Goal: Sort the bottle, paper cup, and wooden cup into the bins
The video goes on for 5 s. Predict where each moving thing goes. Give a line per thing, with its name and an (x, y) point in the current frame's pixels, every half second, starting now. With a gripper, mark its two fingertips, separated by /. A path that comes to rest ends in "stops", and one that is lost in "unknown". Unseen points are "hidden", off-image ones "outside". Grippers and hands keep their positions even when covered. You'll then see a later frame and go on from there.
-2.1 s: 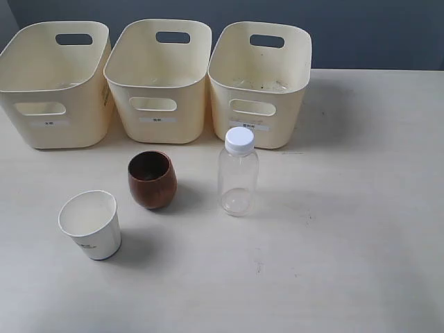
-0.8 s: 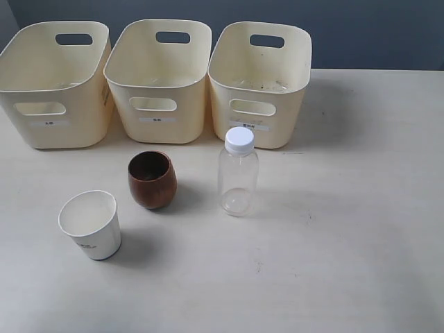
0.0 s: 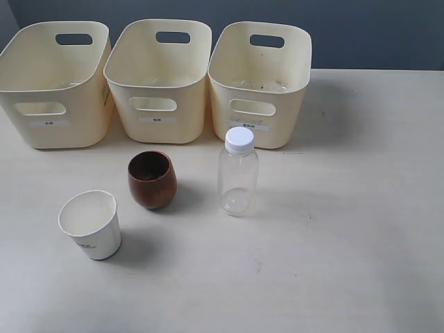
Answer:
robot's right gripper: outside outside outside (398, 60)/(398, 60) (401, 60)/(401, 60) (269, 136)/(269, 136) (253, 172)/(280, 127) (243, 152)/(272, 114) (234, 141)/(262, 108) (233, 155)/(256, 119) (227, 150)/(249, 113)

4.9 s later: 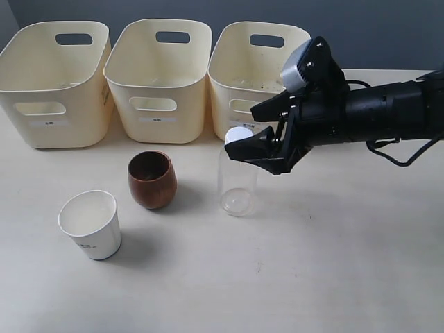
clear plastic bottle with white cap: (239, 172) (239, 172) (240, 164) (246, 74) (250, 16) (263, 56) (262, 91) (259, 96) stops
robot's right gripper: (229, 153)/(251, 116) (210, 157)/(233, 118) (219, 145)/(232, 125) (222, 58)/(241, 31) outside (254, 23)/(275, 13) (249, 63)/(268, 54) (246, 69)/(268, 58) outside (151, 114)/(158, 77) (107, 218)/(107, 177)

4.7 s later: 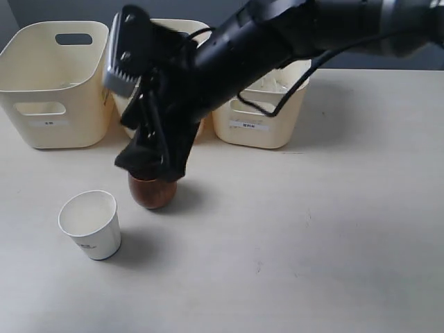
white paper cup: (91, 225) (91, 225) (87, 215) (65, 167) (117, 60) (148, 43) (152, 91) (160, 91) (162, 92) hidden hidden
robot's right gripper: (123, 164)/(126, 124) (98, 234)/(96, 192) (95, 251)/(93, 210) (71, 200)/(71, 198) (83, 14)/(84, 13) (154, 63)/(155, 63) (155, 77)/(167, 65) (148, 52)/(161, 38) (107, 138)/(118, 112) (129, 187)/(140, 157) (141, 191)/(146, 178)

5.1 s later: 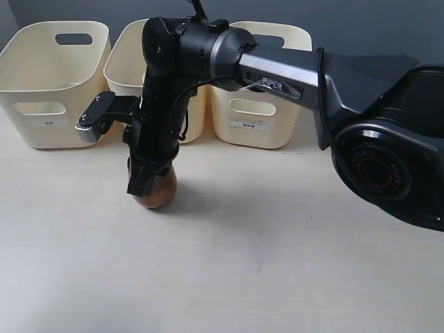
brown wooden cup: (152, 180) (153, 175) (139, 151) (73, 69) (61, 24) (69, 29) (71, 39) (65, 45) (55, 79) (61, 102) (67, 105)
robot's right gripper: (143, 191)/(146, 182) (145, 191)/(146, 188) (133, 168)/(134, 164) (59, 83)/(60, 78) (69, 32)/(71, 28) (65, 49)/(67, 45) (68, 53)/(70, 49) (63, 55)/(66, 51) (51, 70)/(61, 52) (55, 30)/(55, 30) outside

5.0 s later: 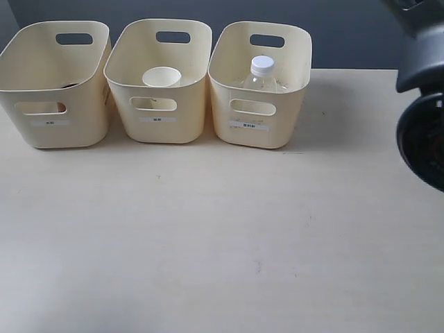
robot's right gripper: outside outside outside outside (133, 51)/(133, 51) (338, 99)/(338, 99) outside outside outside outside outside

